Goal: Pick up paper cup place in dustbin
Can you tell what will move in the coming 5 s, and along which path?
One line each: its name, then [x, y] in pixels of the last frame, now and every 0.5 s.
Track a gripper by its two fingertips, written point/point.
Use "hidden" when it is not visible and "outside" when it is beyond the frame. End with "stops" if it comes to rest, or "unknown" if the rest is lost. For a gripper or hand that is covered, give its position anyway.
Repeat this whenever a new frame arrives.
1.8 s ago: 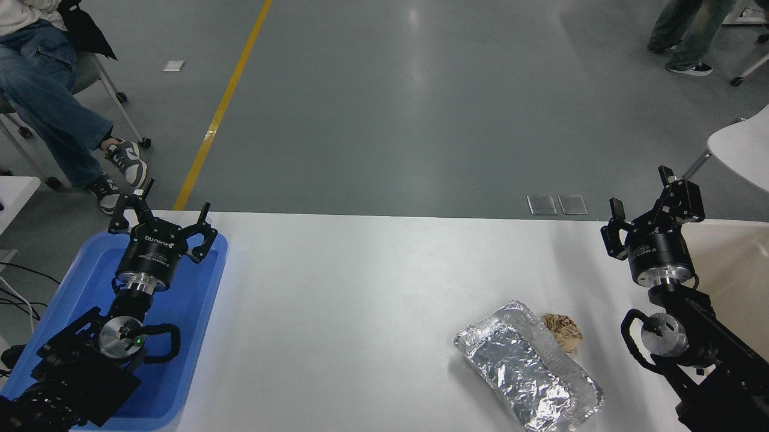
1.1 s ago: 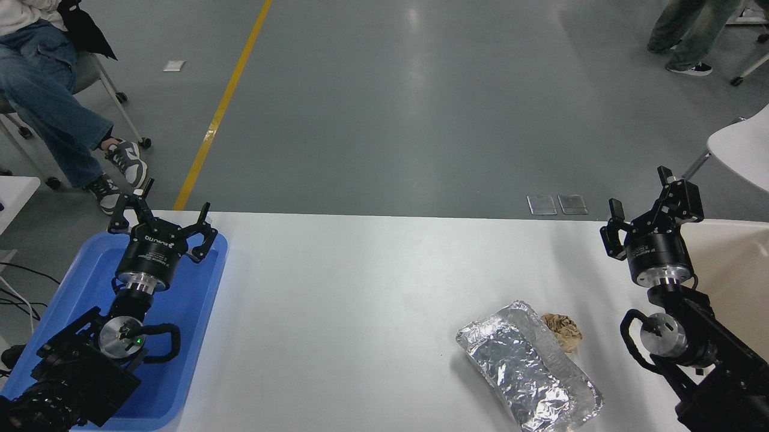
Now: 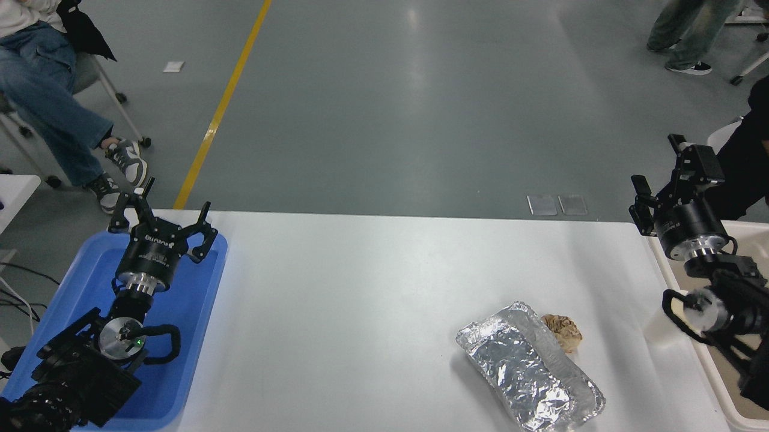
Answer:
robot's right gripper: [667, 139]/[632, 177] [657, 110]/[658, 153] [670, 115]/[707, 148] [681, 132]/[741, 154] [663, 179]/[730, 187] [651, 218]/[718, 223] [676, 260]/[739, 261] [682, 291]/[739, 291] [692, 311]/[749, 311] [709, 324]/[729, 325] [714, 326]/[714, 326]

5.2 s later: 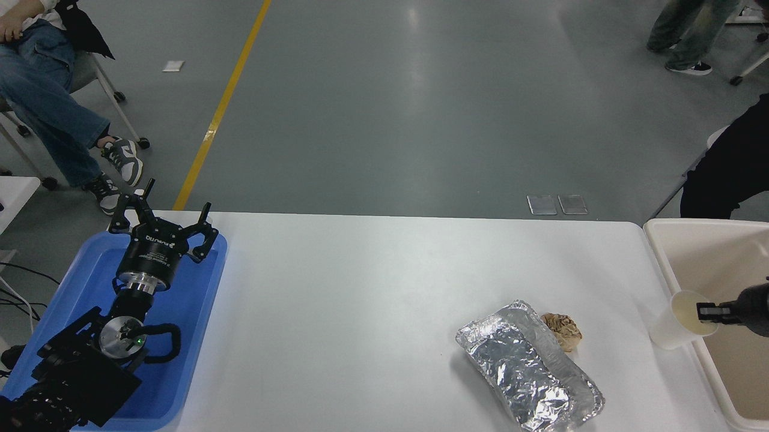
white paper cup: [684, 319] [692, 272] [733, 170] [747, 148] [761, 164] hidden hidden [764, 312] [758, 299] [753, 278] hidden
robot's right gripper: [709, 321]/[709, 321] [722, 261]/[722, 261] outside outside outside outside outside outside [763, 290]/outside [767, 265]/outside [765, 265]/outside

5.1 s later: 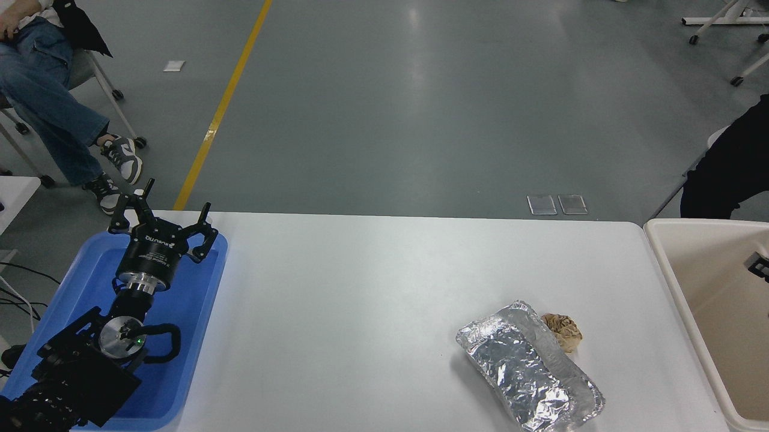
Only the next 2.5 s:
robot's right gripper: [765, 265]/outside [766, 261]/outside outside [700, 156]/[749, 186] [655, 183]/[716, 203] [652, 223]/[721, 238]

